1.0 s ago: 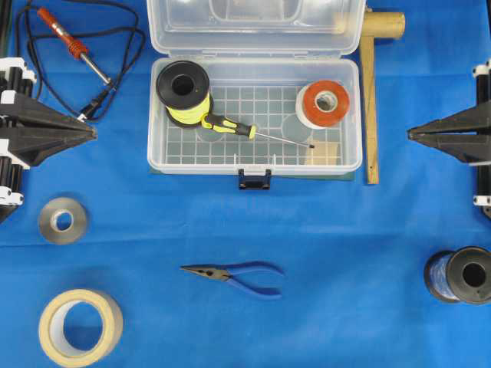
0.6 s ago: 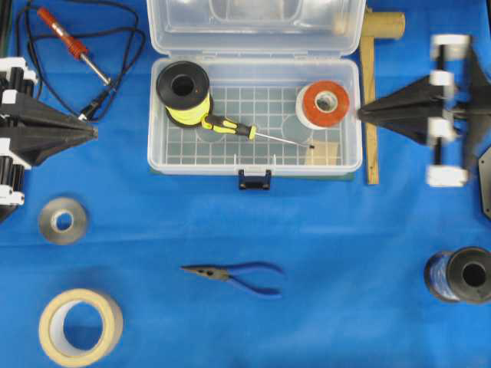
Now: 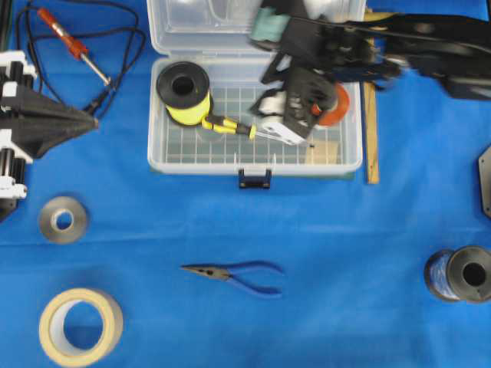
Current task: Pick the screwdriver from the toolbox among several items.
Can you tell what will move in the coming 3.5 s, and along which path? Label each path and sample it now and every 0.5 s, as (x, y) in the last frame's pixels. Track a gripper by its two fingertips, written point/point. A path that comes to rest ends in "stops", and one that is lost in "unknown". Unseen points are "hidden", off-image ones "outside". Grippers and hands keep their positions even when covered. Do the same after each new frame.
yellow and black screwdriver: (254, 133) (254, 133) (252, 138) (268, 115) (263, 203) (247, 237) stops
robot's left gripper: (90, 122)/(90, 127) (90, 121)/(90, 126) (93, 117)/(93, 122) (93, 117)/(93, 122) (93, 117)/(93, 121) (93, 115)/(93, 120) stops
robot's right gripper: (250, 114)/(269, 78) (224, 142)/(243, 112) (224, 138)/(233, 124) (237, 113)/(248, 97) (236, 194)/(245, 175) (220, 242)/(226, 224) (217, 250)/(224, 229) (231, 239)/(243, 192)

